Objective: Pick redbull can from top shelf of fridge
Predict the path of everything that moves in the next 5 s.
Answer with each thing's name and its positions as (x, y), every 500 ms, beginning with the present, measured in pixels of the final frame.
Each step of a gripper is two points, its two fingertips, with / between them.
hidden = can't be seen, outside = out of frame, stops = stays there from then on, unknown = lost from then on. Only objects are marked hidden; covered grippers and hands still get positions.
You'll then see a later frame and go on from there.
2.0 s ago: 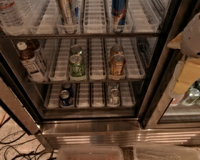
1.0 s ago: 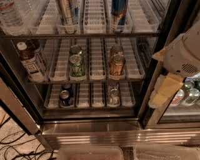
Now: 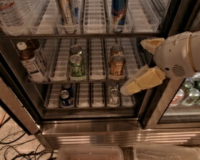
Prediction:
robot gripper: (122, 91)/(142, 42) (115, 89)/(140, 44) (112, 88)/(141, 44) (109, 88)/(146, 47) (108, 82)/(150, 42) (108, 81)/(151, 41) (112, 80)/(156, 44) (111, 78)/(156, 41) (111, 75)/(156, 39) (110, 71)/(154, 36) (108, 65)/(151, 32)

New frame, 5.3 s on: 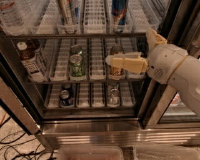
robot gripper: (107, 60)/(149, 30) (106, 57)/(147, 26) (105, 51)/(147, 22) (108, 45)/(142, 22) (113, 39)/(136, 24) (121, 32)/(128, 27) (123, 30)/(126, 28) (115, 36)/(130, 25) (112, 38)/(135, 24) (112, 34)/(133, 21) (113, 28)/(132, 18)

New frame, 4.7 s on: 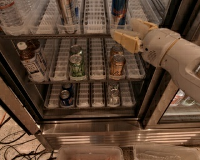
robot gripper: (112, 32)/(132, 21) (113, 27)/(132, 17) (112, 24)/(131, 15) (111, 23)/(130, 14) (110, 21)/(130, 12) (109, 19)/(128, 10) (108, 18)/(128, 10) (108, 17)/(128, 9) (106, 16)/(127, 7) (106, 15)/(127, 7) (111, 14)/(127, 8)

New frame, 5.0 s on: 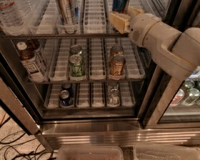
blue Red Bull can: (120, 12) (121, 12) (122, 12) (123, 12) (123, 13) (123, 13) (123, 13) (124, 13) (124, 13) (123, 12) (119, 7)
robot gripper: (111, 14)/(127, 8) (112, 14)/(128, 8) (112, 14)/(129, 9) (113, 14)/(130, 9) (113, 15)/(130, 10) (113, 15)/(130, 10) (113, 16)/(130, 10) (113, 16)/(131, 10) (114, 17)/(132, 10) (113, 15)/(131, 8) (109, 10)/(128, 2)

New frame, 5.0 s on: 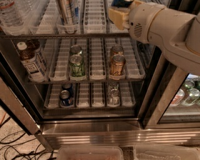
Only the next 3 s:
blue Red Bull can: (119, 7) (118, 6) (120, 13) (119, 24) (116, 34) (112, 42) (107, 51)
robot gripper: (109, 10)/(128, 2) (107, 9)/(127, 2) (108, 18)/(130, 9) (106, 32)/(129, 22) (103, 43)/(126, 30) (100, 53)/(123, 37) (96, 63)/(119, 43)

